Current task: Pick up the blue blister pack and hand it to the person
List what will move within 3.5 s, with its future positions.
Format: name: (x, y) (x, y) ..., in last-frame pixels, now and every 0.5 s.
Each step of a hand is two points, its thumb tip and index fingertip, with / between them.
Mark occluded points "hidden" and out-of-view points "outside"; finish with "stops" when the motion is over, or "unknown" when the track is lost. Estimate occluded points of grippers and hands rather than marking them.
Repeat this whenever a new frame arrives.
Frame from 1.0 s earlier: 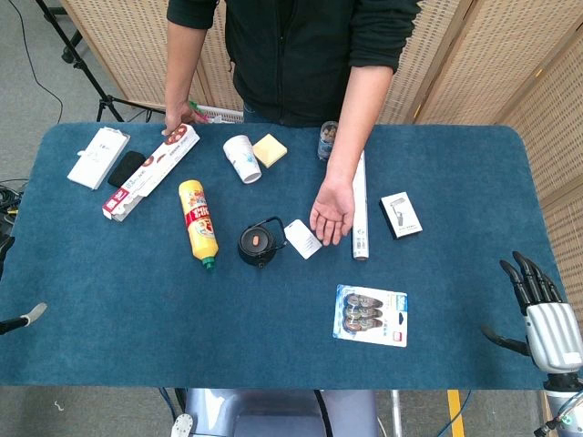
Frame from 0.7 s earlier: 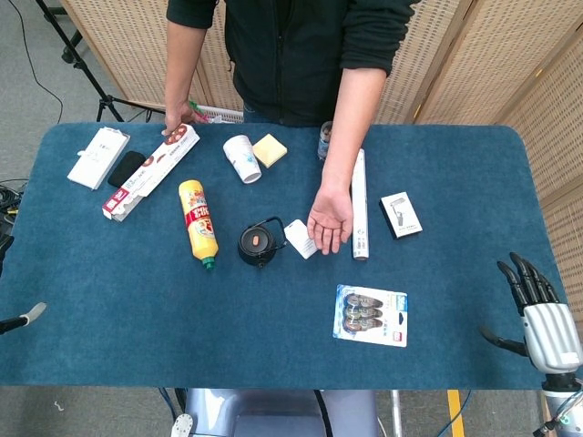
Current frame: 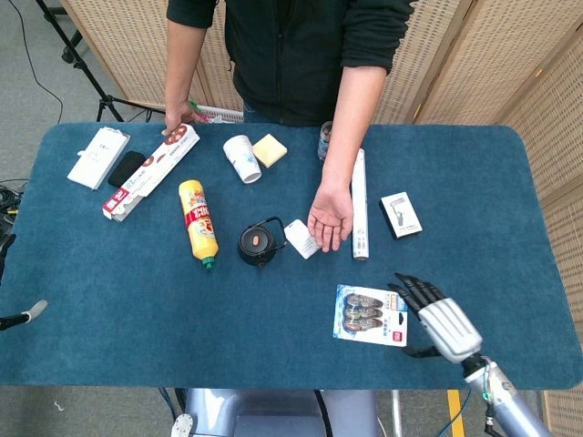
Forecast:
blue blister pack: (371, 315) (371, 315) (371, 315) (372, 312) (379, 280) (364, 243) (338, 225) (336, 219)
right robot hand: (404, 350)/(389, 285) (367, 345)/(346, 285) (354, 337)/(340, 290) (356, 332)/(347, 291) (359, 302)/(356, 261) (343, 267)/(336, 226) (317, 251)/(303, 208) (312, 244)/(297, 198)

